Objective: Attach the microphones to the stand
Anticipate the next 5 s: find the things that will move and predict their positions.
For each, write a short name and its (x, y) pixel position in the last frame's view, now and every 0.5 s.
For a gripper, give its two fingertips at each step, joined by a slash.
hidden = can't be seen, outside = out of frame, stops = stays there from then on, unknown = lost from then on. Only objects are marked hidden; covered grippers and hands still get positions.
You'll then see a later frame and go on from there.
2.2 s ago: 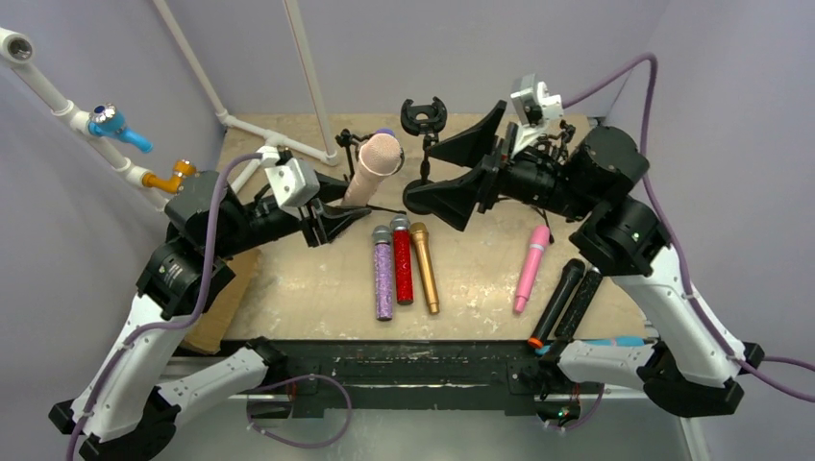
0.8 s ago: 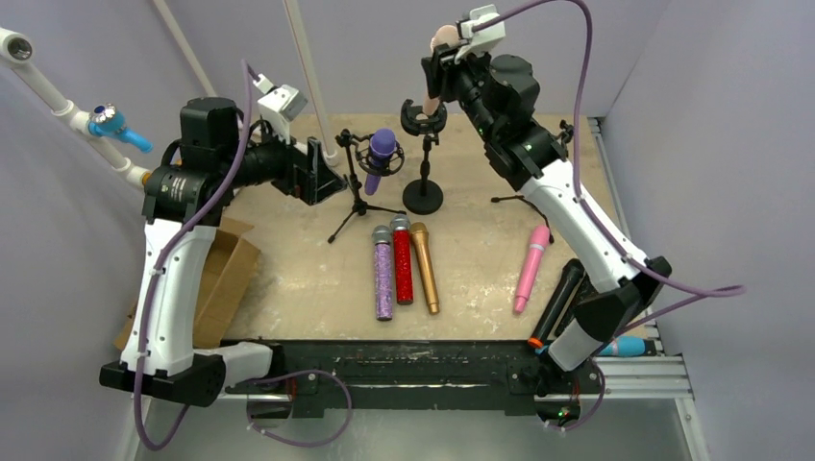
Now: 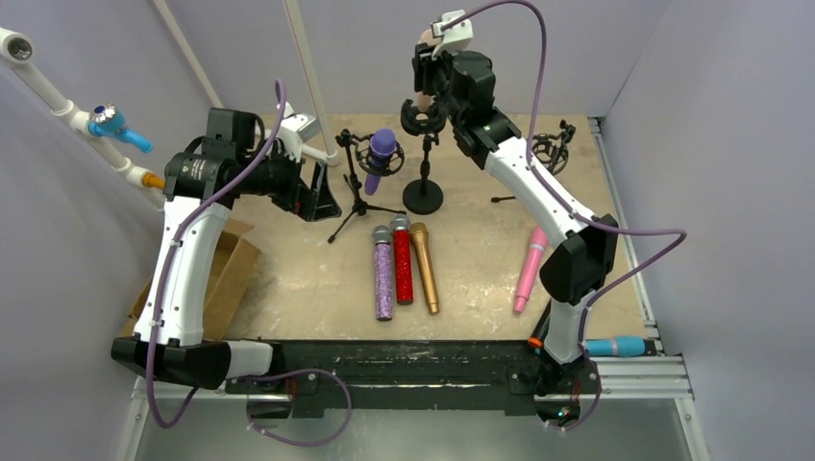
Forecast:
peach microphone: (429, 74) (428, 84) (428, 88) (432, 96) stops
black tripod stand with shock mount: (540, 180) (540, 180) (540, 180) (540, 180) (540, 180) (540, 180) (540, 180) (540, 180) (535, 180) (523, 181) (492, 185)
pink microphone: (531, 267) (531, 267) (531, 267) (531, 267) (531, 267) (531, 267) (531, 267) (531, 267) (525, 266) (510, 264) (464, 264)
robot's right gripper: (415, 59)/(434, 55) (413, 72)/(431, 68) (413, 80)/(431, 76) (411, 102)/(445, 94) (445, 99)/(486, 92) (491, 134)/(526, 136) (513, 150)/(539, 152) (524, 150)/(538, 151) (532, 148)/(533, 148) (521, 146)/(521, 146) (496, 160)/(496, 160)

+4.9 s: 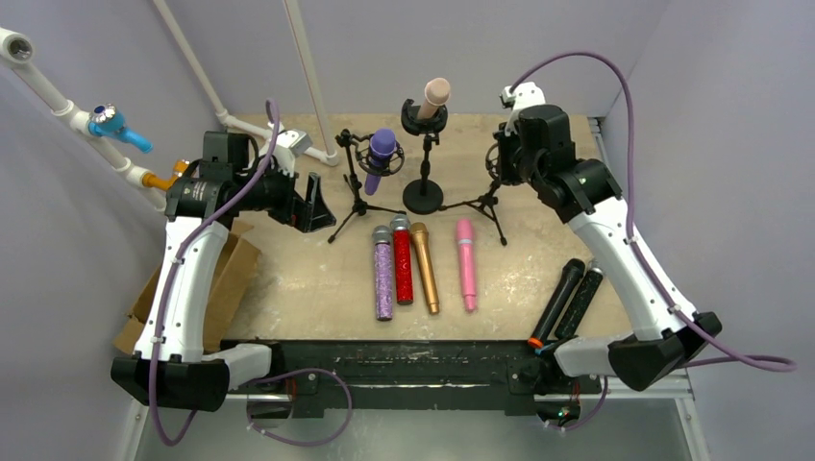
purple glitter microphone with silver head: (383, 273) (383, 273) (383, 273) (383, 273) (383, 273) (383, 273) (383, 273) (377, 271) (364, 270) (359, 270) (356, 269)
pink microphone: (467, 264) (442, 265) (451, 266) (461, 266) (467, 266) (475, 267) (484, 267) stops
robot's left gripper: (307, 204)/(335, 219) (307, 206)/(335, 220) (308, 206)/(336, 221) (307, 206)/(336, 221) (305, 208)/(334, 223) (297, 204)/(327, 220) (292, 203)/(322, 217) stops
robot's right gripper: (501, 158)/(501, 158) (473, 171)/(473, 171) (478, 182)/(478, 182) (471, 188)/(496, 180) (457, 168)/(493, 161) (372, 260)/(399, 246) (364, 274)/(387, 264) (365, 275)/(387, 265) (362, 273)/(370, 270) (355, 276)/(368, 270) (348, 276)/(365, 268)

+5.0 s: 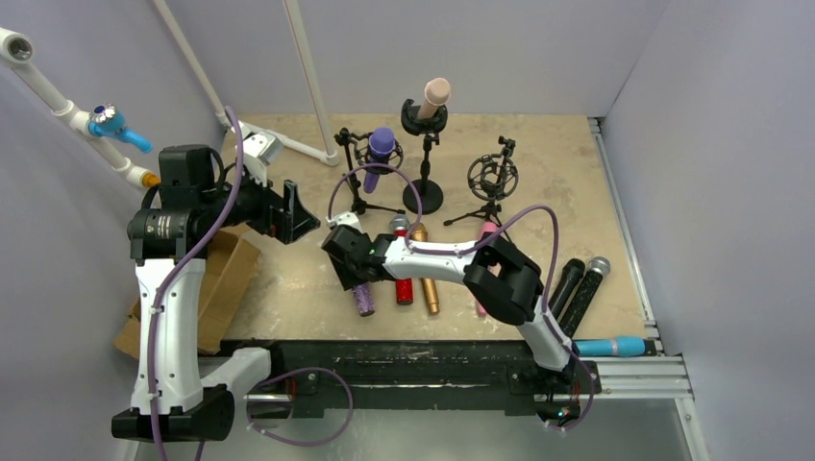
purple glitter microphone with silver head: (355, 269) (357, 267) (354, 240) (346, 191) (336, 146) (318, 154) (316, 161) (315, 169) (347, 174) (472, 135) (493, 134)
robot's left gripper: (287, 201)/(319, 220) (287, 202)/(319, 221) (287, 201)/(318, 221) (293, 195)/(321, 224) (320, 202)/(333, 229) (329, 204)/(331, 209) (325, 206)/(329, 215) (321, 213)/(326, 224) (307, 199)/(328, 230) (297, 195)/(324, 221) (299, 199)/(326, 223)
robot's right gripper: (349, 279)/(367, 270) (355, 277)/(367, 271) (344, 258)/(357, 252) (343, 200)/(359, 193) (318, 164)/(335, 157) (302, 170)/(319, 163) (288, 156)/(318, 142) (294, 167)/(315, 153) (327, 173)/(343, 162) (455, 125)/(477, 117) (485, 116)/(509, 111)

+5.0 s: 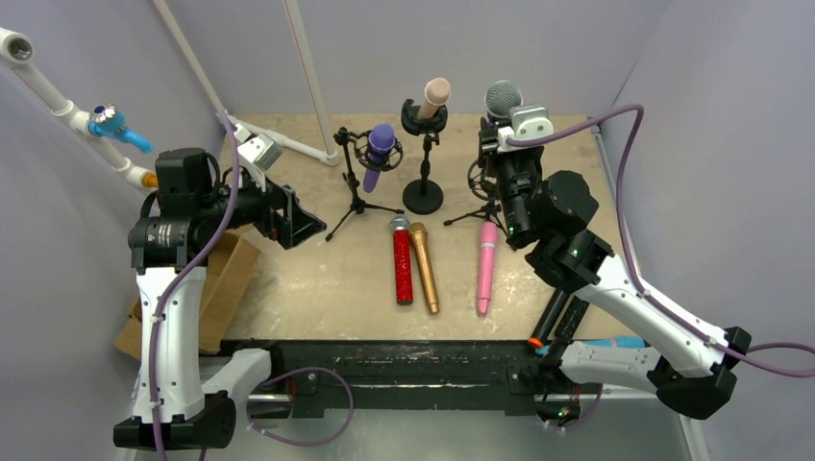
purple glitter microphone with silver head: (494, 134) (490, 141) (487, 147) (488, 152) (494, 154) (501, 155) stops
black tripod stand with shock mount: (489, 192) (489, 192) (489, 192) (489, 192) (492, 189) (497, 184) stops
robot's left gripper: (299, 199)/(326, 223) (299, 199)/(326, 223) (298, 199)/(325, 222) (298, 198)/(325, 222) (298, 198)/(325, 222) (297, 198)/(325, 221) (296, 199)/(324, 223) (297, 201)/(324, 224) (294, 204)/(323, 224) (285, 234)/(317, 247) (277, 221)/(310, 228)
robot's right gripper: (485, 116)/(509, 111) (480, 126)/(503, 121) (480, 132)/(502, 127) (481, 139)/(502, 135) (484, 151)/(503, 148) (492, 154)/(510, 152) (488, 147)/(522, 146) (495, 159)/(540, 156) (510, 189)/(553, 195) (522, 224)/(558, 238) (546, 210)/(580, 228)

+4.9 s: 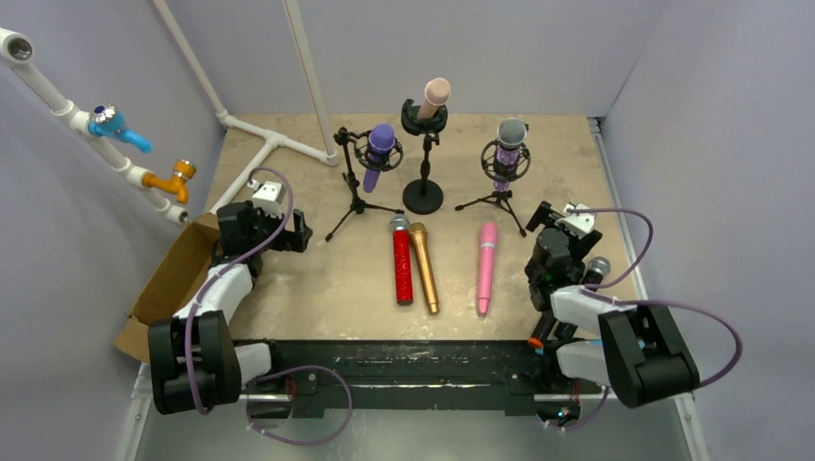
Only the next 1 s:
robot's left gripper: (277, 223)/(310, 230) (269, 210)/(304, 217) (281, 208)/(315, 214)
robot's right gripper: (548, 210)/(581, 228) (535, 198)/(569, 212) (530, 196)/(565, 206)

